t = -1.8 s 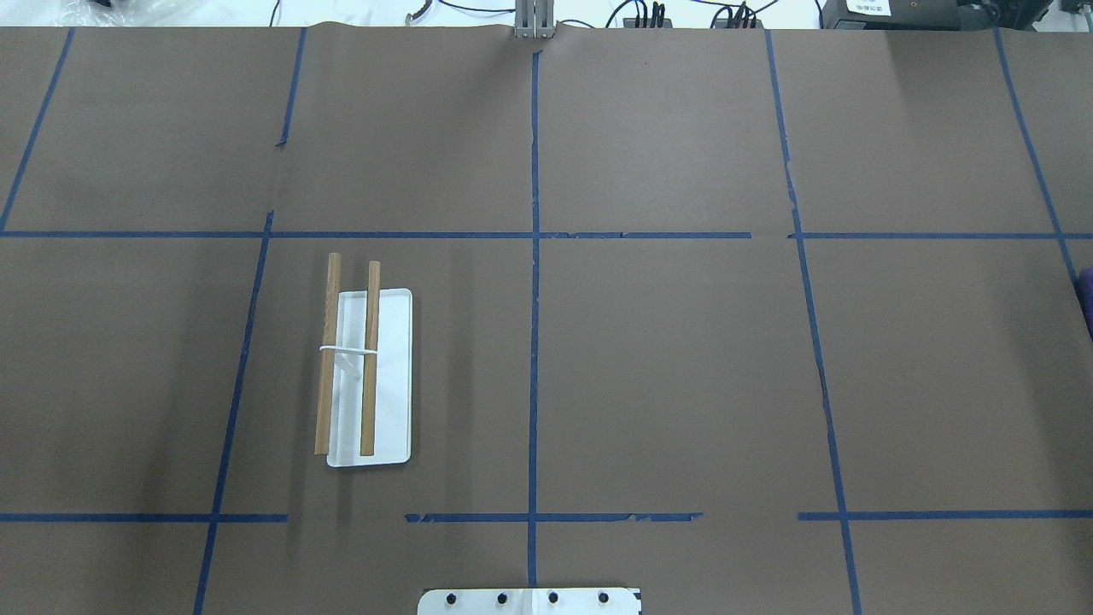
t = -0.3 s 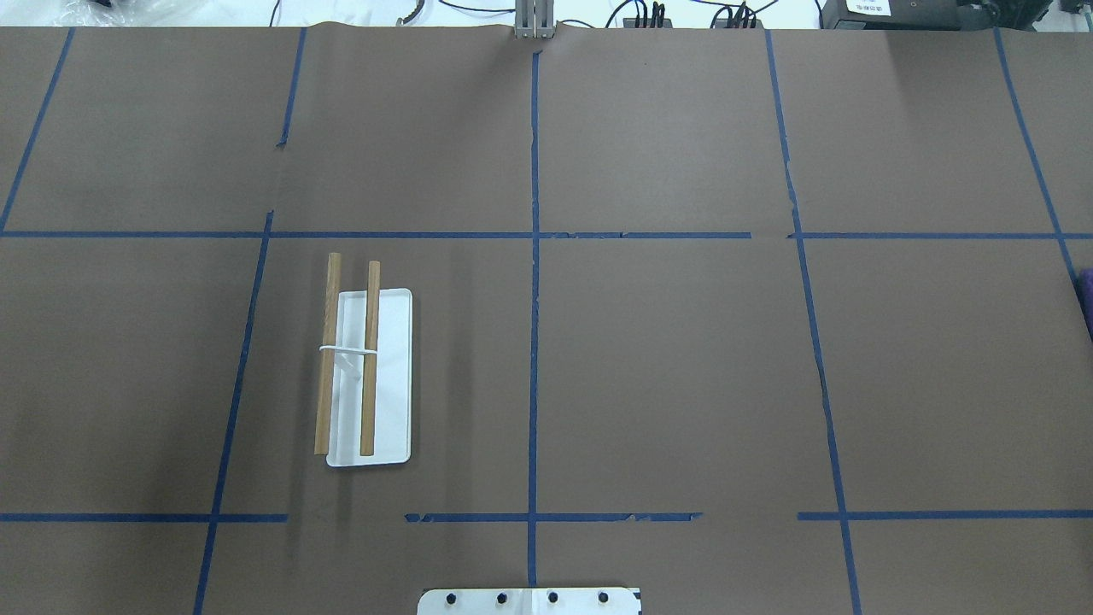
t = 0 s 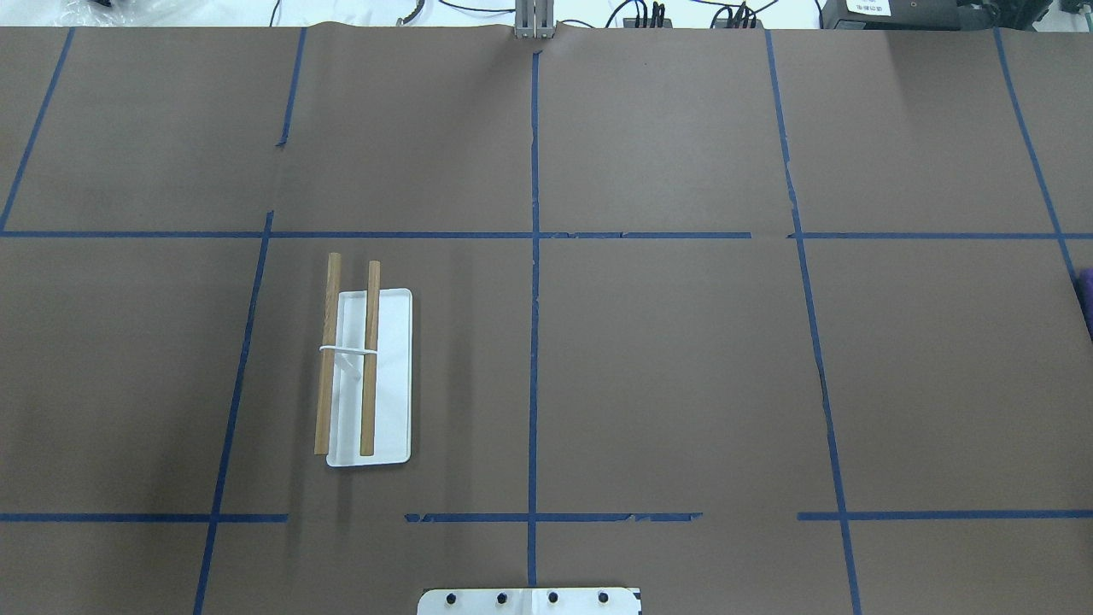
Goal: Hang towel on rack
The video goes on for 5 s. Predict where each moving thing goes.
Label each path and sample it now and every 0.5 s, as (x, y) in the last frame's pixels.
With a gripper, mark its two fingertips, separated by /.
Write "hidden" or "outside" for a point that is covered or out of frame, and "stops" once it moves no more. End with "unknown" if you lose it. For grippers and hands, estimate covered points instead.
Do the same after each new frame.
purple towel: (1088, 301) (1088, 301) (1088, 301) (1088, 301) (1084, 299) (1081, 296) (1065, 279) (1021, 191) (888, 153) (751, 150) (665, 169)
robot's left gripper: outside outside outside outside outside outside outside outside outside (95, 78)/(158, 72) (289, 116)/(344, 72)
robot's right gripper: outside outside outside outside outside outside outside (1050, 175)/(1053, 173) (896, 104)/(900, 102) (734, 127)/(739, 125) (611, 154)/(616, 153)

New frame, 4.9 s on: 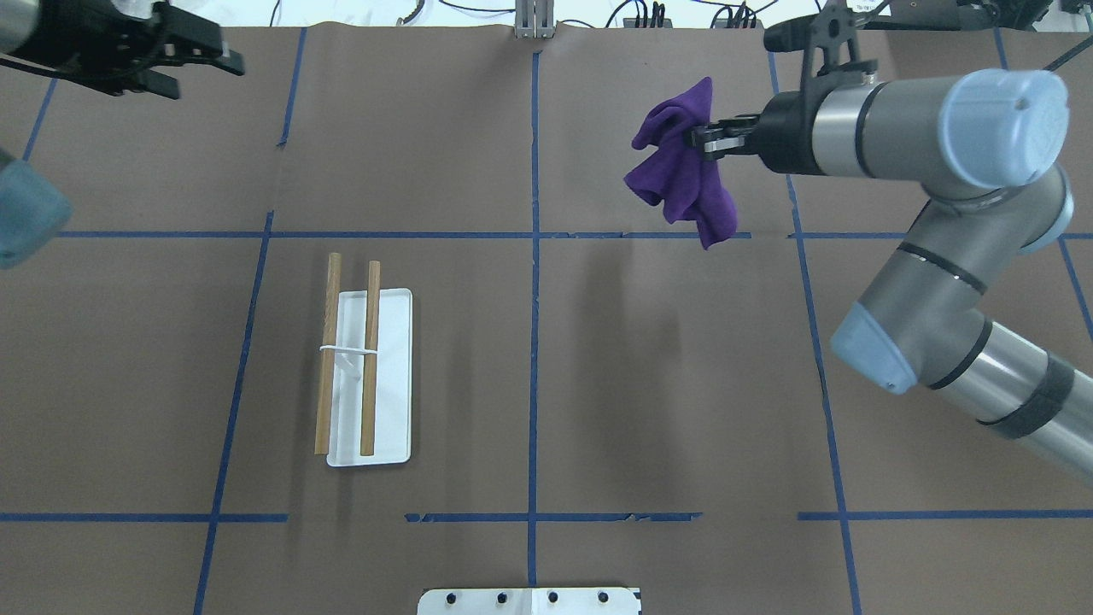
purple towel: (683, 164) (603, 185) (523, 207) (503, 212) (502, 213) (506, 232) (510, 250) (493, 229) (483, 210) (491, 239) (501, 274)
robot's left gripper: (262, 110)/(319, 74) (364, 125)/(409, 60) (430, 155)/(474, 88) (460, 190)/(507, 128) (475, 195)/(521, 137) (501, 176)/(505, 170) (498, 168)/(499, 166) (484, 150)/(486, 147) (482, 150)/(484, 147) (492, 139)/(494, 136) (537, 164)/(540, 161)
robot's right gripper: (632, 151)/(637, 150) (558, 156)/(563, 155) (514, 187)/(519, 186) (508, 188)/(514, 187) (508, 188)/(513, 187) (508, 189)/(513, 188) (498, 219)/(525, 211) (550, 285)/(622, 255) (720, 273)/(792, 250) (894, 240)/(971, 208) outside

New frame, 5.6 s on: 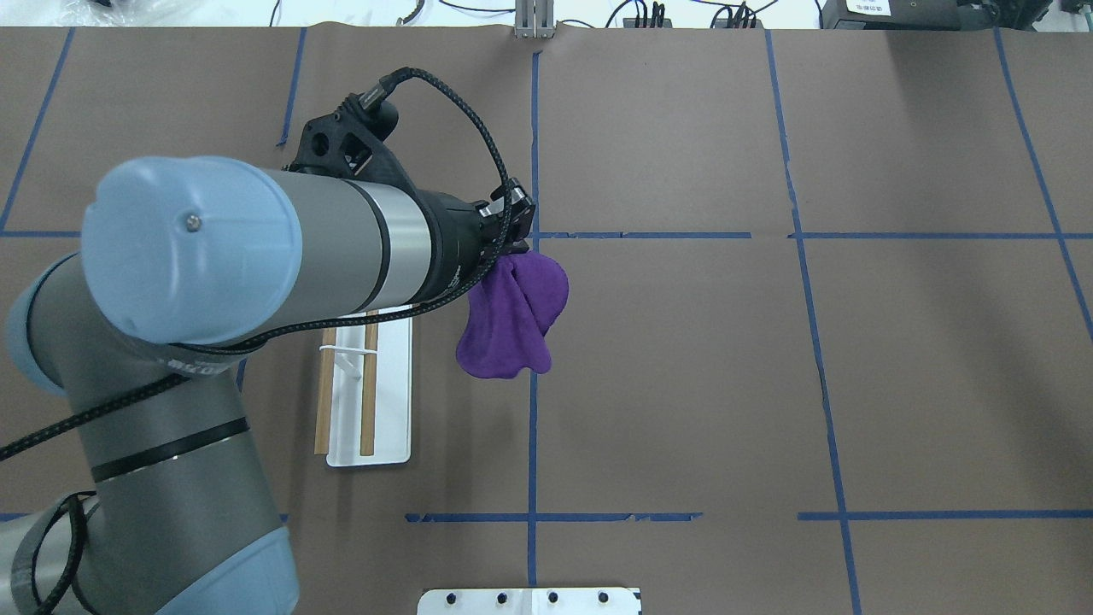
purple towel: (512, 314) (453, 347) (381, 333) (357, 331) (349, 335) (358, 336) stops
robot's left gripper: (516, 244)/(519, 241) (434, 269)/(437, 267) (327, 273)/(329, 270) (238, 296)/(241, 294) (218, 314)/(223, 311) (193, 324)/(253, 297) (148, 271)/(232, 253) (64, 199)/(154, 203) outside outside outside

